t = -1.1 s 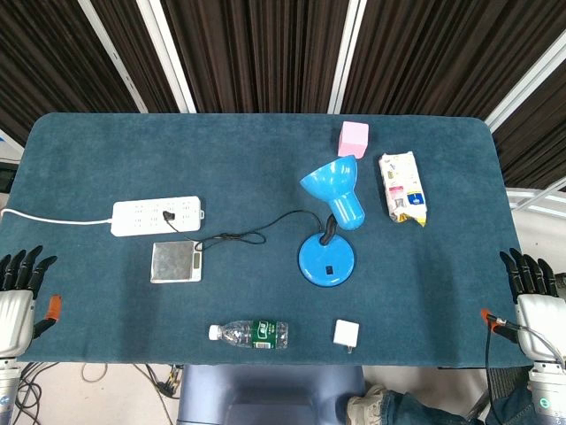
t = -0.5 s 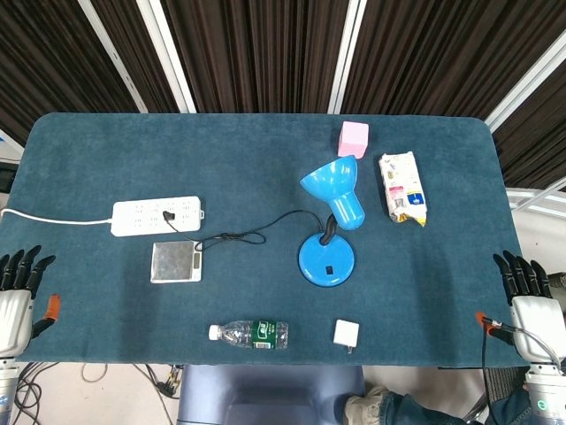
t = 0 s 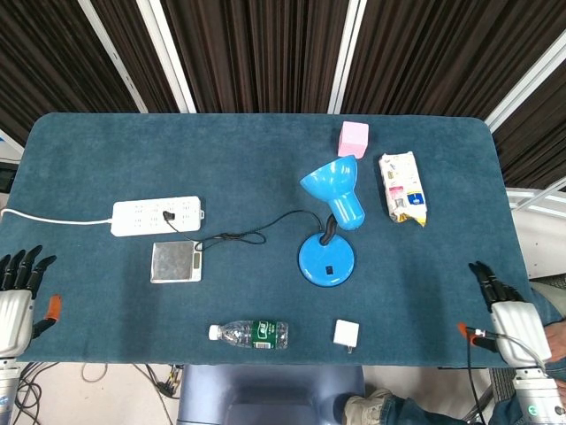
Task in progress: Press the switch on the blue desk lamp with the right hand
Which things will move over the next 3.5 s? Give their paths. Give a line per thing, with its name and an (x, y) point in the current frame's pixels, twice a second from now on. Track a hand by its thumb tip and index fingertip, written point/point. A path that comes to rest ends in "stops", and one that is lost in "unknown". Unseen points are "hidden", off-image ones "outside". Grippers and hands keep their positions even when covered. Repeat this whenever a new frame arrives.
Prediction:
right robot hand: (460, 324)/(470, 264) (410, 322)/(400, 274) (364, 315)/(349, 274) (347, 310)/(331, 271) (343, 308)/(328, 270) (344, 311)/(328, 271) (373, 300)/(361, 253) (425, 316)/(421, 260)

